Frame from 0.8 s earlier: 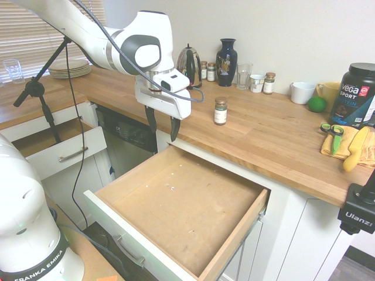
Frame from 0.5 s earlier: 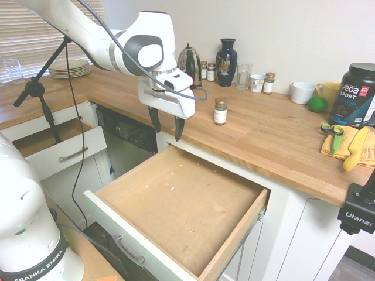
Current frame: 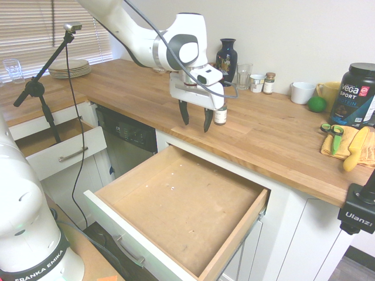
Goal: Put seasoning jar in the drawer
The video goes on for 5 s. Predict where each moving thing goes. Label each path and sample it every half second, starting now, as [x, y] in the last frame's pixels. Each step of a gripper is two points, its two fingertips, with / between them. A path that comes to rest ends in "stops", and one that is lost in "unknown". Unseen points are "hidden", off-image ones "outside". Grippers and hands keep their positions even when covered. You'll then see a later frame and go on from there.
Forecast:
seasoning jar with white label: [220, 111] [220, 111] [220, 111] [220, 111] [220, 111] [220, 110] [216, 109] [208, 110] [192, 124] [189, 144] [187, 167]
gripper: [206, 130]/[189, 123] [221, 121]/[204, 115] [227, 121]/[211, 116] [229, 122]/[214, 116] [226, 122]/[214, 117] [224, 120]/[216, 117] [221, 116]/[214, 113] [213, 117]/[206, 114] [193, 134]/[186, 131] [188, 149]/[181, 145] [190, 174]/[183, 169]

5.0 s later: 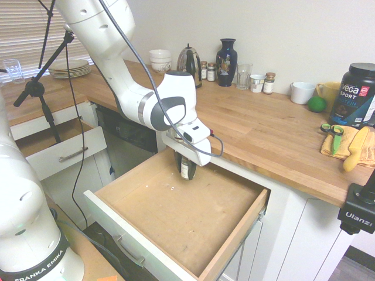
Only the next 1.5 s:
seasoning jar with white label: [187, 167] [186, 185] [186, 194] [186, 193]
gripper: [190, 174]/[183, 169] [190, 191]/[183, 186] [188, 200]/[181, 195] [188, 199]/[181, 194]

